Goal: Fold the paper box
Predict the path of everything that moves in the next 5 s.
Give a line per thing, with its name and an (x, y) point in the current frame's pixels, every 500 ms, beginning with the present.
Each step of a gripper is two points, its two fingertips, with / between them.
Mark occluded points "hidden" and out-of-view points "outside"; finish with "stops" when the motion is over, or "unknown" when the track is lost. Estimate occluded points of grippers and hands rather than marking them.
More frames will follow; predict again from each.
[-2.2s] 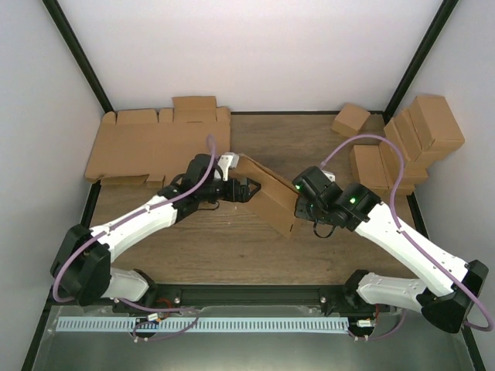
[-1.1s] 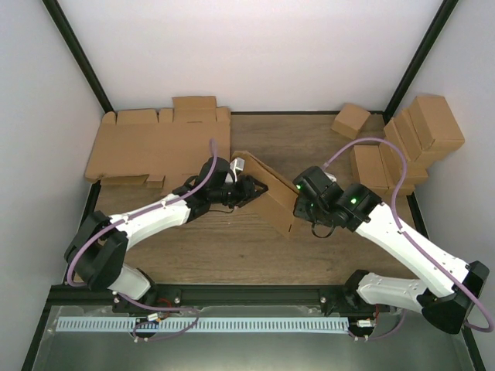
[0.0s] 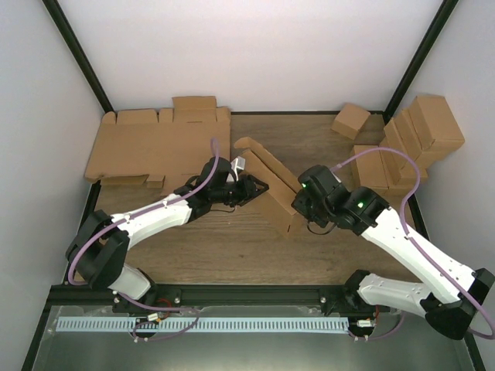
large cardboard mailer box: (271, 191) (270, 192) (270, 192) (270, 192) (269, 193) (268, 193) (267, 194) (265, 195) (263, 195) (260, 194) (258, 193)
robot's left gripper: (261, 192)/(268, 188) (261, 192)/(268, 187) (261, 191)/(268, 187) (261, 191)/(268, 187) (254, 191)/(267, 185) (219, 169)/(234, 168) (217, 161)/(229, 167) (223, 156)/(231, 161) (230, 162)/(230, 162) (224, 165)/(224, 165) (221, 167)/(222, 167)
robot's right gripper: (299, 203)/(299, 203) (297, 206)/(297, 206) (297, 207)/(297, 207) (298, 208)/(298, 208) (299, 208)/(299, 208) (302, 206)/(303, 206) (304, 206)/(304, 206) (306, 205)/(306, 205) (305, 204)/(305, 204) (299, 206)/(309, 207) (297, 204)/(305, 205)

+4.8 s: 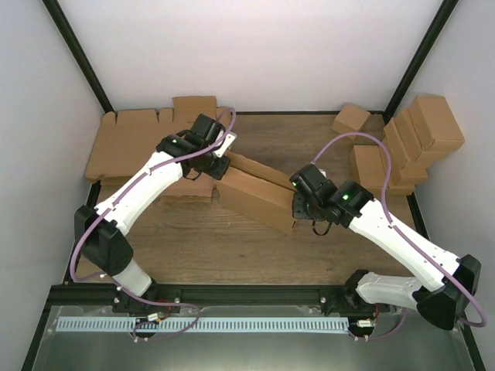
robot's left gripper: (222, 166)/(223, 166) (221, 168)/(221, 168) (221, 169)/(222, 169) (220, 170)/(220, 171) (221, 172)/(222, 173) (221, 172)/(222, 173) (221, 173)/(222, 173) (220, 174)/(221, 175) (216, 180)/(222, 182) (214, 168)/(224, 171) (220, 170)/(221, 170)
robot's right gripper: (297, 205)/(307, 206) (297, 203)/(304, 203) (296, 200)/(303, 200) (298, 200)/(305, 200) (300, 197)/(310, 197) stops

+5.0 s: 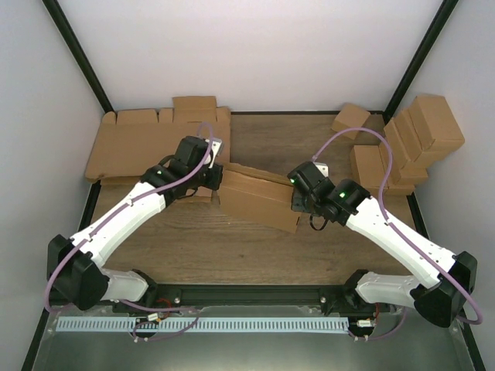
robot's left gripper: (220, 170)/(220, 170) (219, 176)/(219, 176) (218, 177)/(218, 177) (218, 176)/(219, 177) (218, 176)/(219, 176) (219, 176)/(219, 176) (219, 176)/(220, 177) (219, 177)/(220, 177) (219, 181)/(220, 181) (209, 181)/(224, 186) (191, 165)/(220, 171)
robot's right gripper: (303, 199)/(303, 199) (303, 199)/(303, 199) (301, 201)/(311, 202) (299, 195)/(310, 196) (298, 191)/(314, 192) (300, 188)/(313, 189) (305, 187)/(309, 187) (307, 190)/(307, 190) (305, 191)/(306, 191) (303, 191)/(305, 191) (297, 195)/(312, 195)

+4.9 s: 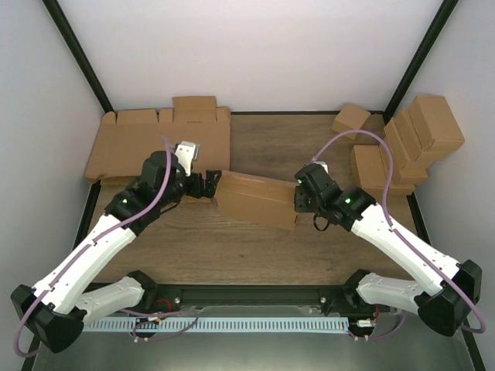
robot's left gripper: (192, 166)/(221, 173) (186, 165)/(217, 167) (185, 165)/(215, 166) (182, 166)/(204, 158) (201, 186)/(213, 173) (203, 190)/(211, 168) (214, 193)/(220, 170) (215, 187)/(219, 173) (216, 185)/(218, 175) (215, 183)/(218, 175) (210, 174)/(221, 161)
robot's right gripper: (297, 194)/(311, 195) (292, 197)/(317, 195) (289, 190)/(321, 186) (304, 169)/(333, 173) (302, 178)/(320, 195) (300, 182)/(312, 207) (299, 186)/(305, 210) (299, 191)/(302, 205) (299, 199)/(301, 205) (299, 198)/(302, 207) (301, 190)/(311, 201)

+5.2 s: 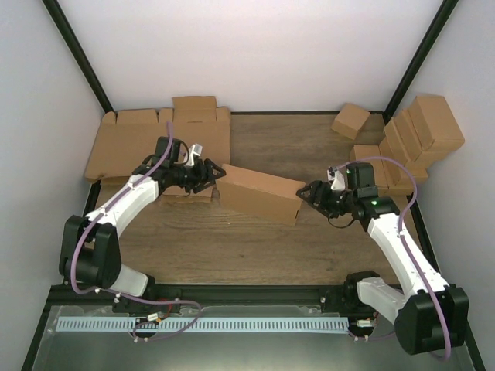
large cardboard mailer box: (260, 194) (261, 196) (256, 212) (262, 216) (262, 216) (262, 216) (271, 201) (283, 182) (286, 179) (294, 170) (302, 158)
robot's left gripper: (215, 182)/(225, 174) (218, 183)/(226, 177) (211, 209)/(222, 204) (204, 231)/(218, 224) (189, 214)/(208, 203) (164, 200)/(184, 187) (161, 200)/(181, 185) (161, 199)/(181, 185) (186, 206)/(206, 196) (186, 202)/(206, 193) (198, 200)/(217, 195)
robot's right gripper: (298, 193)/(309, 201) (297, 197)/(308, 204) (287, 227)/(299, 234) (288, 243)/(302, 249) (253, 256)/(261, 250) (237, 266)/(237, 266) (235, 249)/(235, 249) (273, 206)/(274, 206) (262, 212)/(263, 212) (269, 185)/(269, 185) (280, 172)/(288, 172)

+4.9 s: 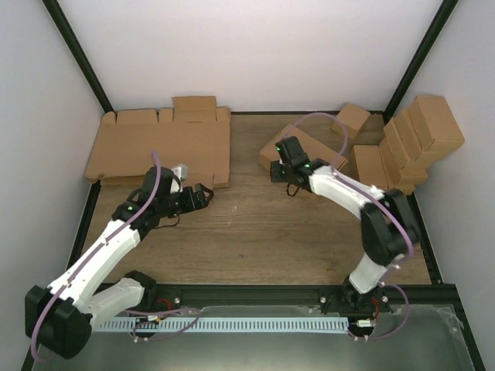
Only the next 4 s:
large cardboard mailer box: (302, 158) (302, 158) (309, 156) (319, 152) (333, 141) stops
small cardboard box: (350, 121) (350, 121) (350, 121) (350, 121) (372, 119) stops
robot's left gripper: (193, 199)/(213, 193) (220, 196)/(235, 192) (213, 185)/(231, 181) (208, 184)/(226, 181) (206, 186)/(224, 182) (205, 187)/(223, 183) (203, 186)/(223, 183) (176, 174)/(204, 174) (145, 175)/(175, 171)
robot's right gripper: (277, 169)/(281, 169) (293, 194)/(304, 195) (266, 172)/(266, 172) (280, 150)/(280, 150) (307, 133)/(307, 133) (294, 131)/(295, 131) (297, 173)/(298, 174) (300, 180)/(328, 176) (314, 176)/(342, 172)

